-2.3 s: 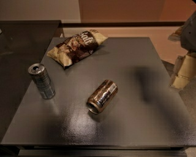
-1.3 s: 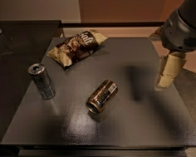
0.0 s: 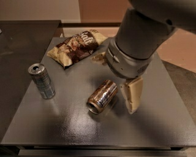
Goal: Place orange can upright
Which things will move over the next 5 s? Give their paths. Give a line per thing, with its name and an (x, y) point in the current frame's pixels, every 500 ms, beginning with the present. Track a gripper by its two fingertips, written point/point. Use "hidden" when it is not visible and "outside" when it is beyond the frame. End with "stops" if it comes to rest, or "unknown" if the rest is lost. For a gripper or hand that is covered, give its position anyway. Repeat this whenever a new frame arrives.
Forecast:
orange soda can: (102, 97) (102, 97) (102, 97) (102, 97) (102, 97) (102, 97) (102, 96) (102, 95) (102, 88) (103, 76) (104, 66)
robot gripper: (92, 60)/(130, 112) (86, 66)/(127, 112) (80, 72)/(123, 112) (77, 77)/(121, 112) (79, 80)/(121, 113) (82, 83)/(121, 113) (85, 86)/(116, 111) (90, 88)/(110, 107) (91, 81)/(106, 101) (94, 69)/(104, 89) (98, 59)/(102, 79)

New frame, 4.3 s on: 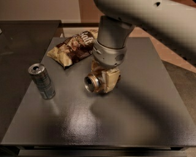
orange soda can: (102, 80) (103, 70) (106, 65) (108, 64) (110, 67) (110, 70) (110, 74) (108, 77) (107, 79) (106, 81) (106, 83)
robot gripper: (92, 72)/(105, 92) (97, 62)/(103, 83) (101, 57)/(102, 77) (104, 57)/(102, 75) (106, 59)/(103, 76) (105, 63)/(102, 79) (104, 66)/(101, 82) (103, 69)/(99, 85) (102, 72)/(99, 87) (101, 74)/(98, 89) (101, 75)/(97, 90)

